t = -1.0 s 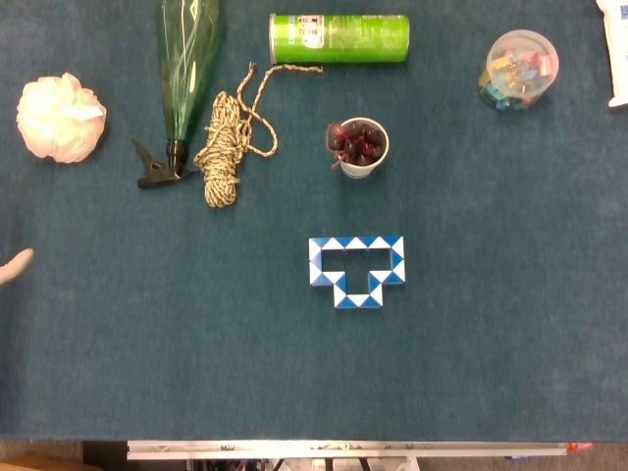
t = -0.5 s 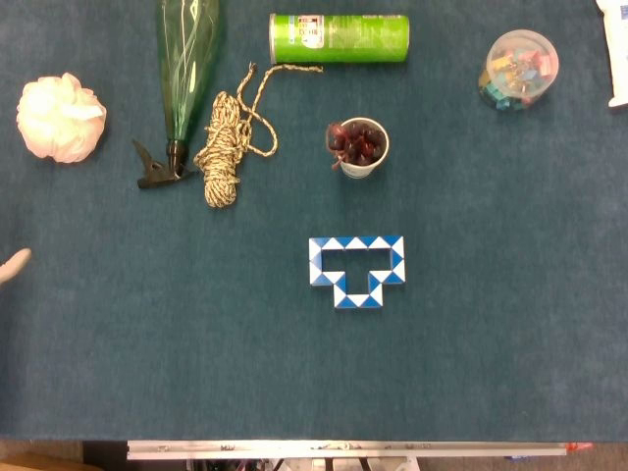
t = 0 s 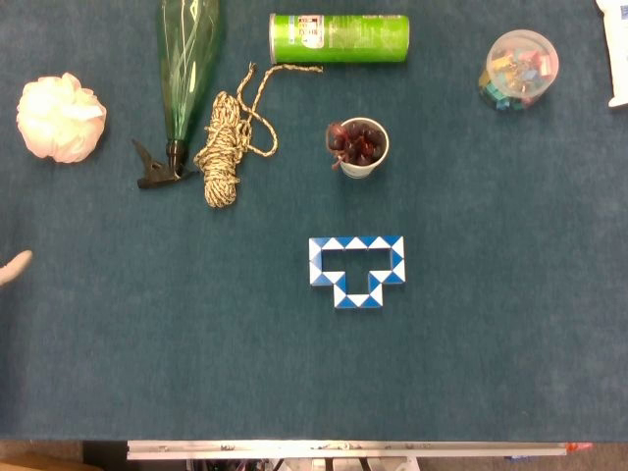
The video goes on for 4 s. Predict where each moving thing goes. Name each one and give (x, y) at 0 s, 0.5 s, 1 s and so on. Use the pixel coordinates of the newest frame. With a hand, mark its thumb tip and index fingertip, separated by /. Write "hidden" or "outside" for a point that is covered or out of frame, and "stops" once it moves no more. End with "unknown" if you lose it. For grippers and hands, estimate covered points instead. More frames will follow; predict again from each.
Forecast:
left robot hand: (29, 253)/(0, 198) (29, 255)/(0, 200) (29, 257)/(0, 202) (25, 262)/(0, 206) (20, 263)/(0, 207) (18, 264)/(0, 208) (13, 264)/(0, 208) (9, 263)/(0, 208) (6, 264)/(0, 209)
right robot hand: outside outside outside outside outside outside outside (626, 238)/(580, 179) (603, 237)/(549, 180)

